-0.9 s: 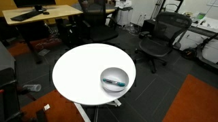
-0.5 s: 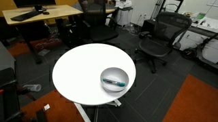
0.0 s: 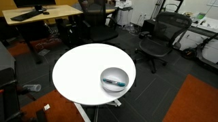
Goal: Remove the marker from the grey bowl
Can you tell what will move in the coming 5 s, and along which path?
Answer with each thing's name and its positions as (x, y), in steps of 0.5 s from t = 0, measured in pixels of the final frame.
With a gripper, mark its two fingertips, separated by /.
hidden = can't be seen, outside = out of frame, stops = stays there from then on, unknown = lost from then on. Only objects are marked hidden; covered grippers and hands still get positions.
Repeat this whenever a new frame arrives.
gripper: outside outside (40, 32)/(45, 17) (70, 45)/(75, 30) (90, 56)/(94, 42) (102, 65)/(106, 52) (110, 73)/(113, 60) (115, 81)/(117, 68) (116, 85)/(117, 73) (115, 87)/(116, 75) (116, 88)/(116, 78)

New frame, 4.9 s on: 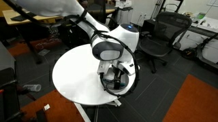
teal marker: (114, 82) (114, 82) (115, 80) (117, 71) (108, 60) (89, 54) (87, 60) (86, 67) (87, 74) (86, 76) (87, 77)
gripper: (116, 89)/(116, 77) (116, 86)/(117, 81) (117, 84)/(117, 82) (120, 74)/(120, 72) (112, 62)/(112, 60) (94, 56)/(94, 54) (87, 61)/(86, 59) (91, 69)/(90, 67) (91, 77)/(90, 74) (93, 73)/(90, 65) (86, 56)/(82, 48)

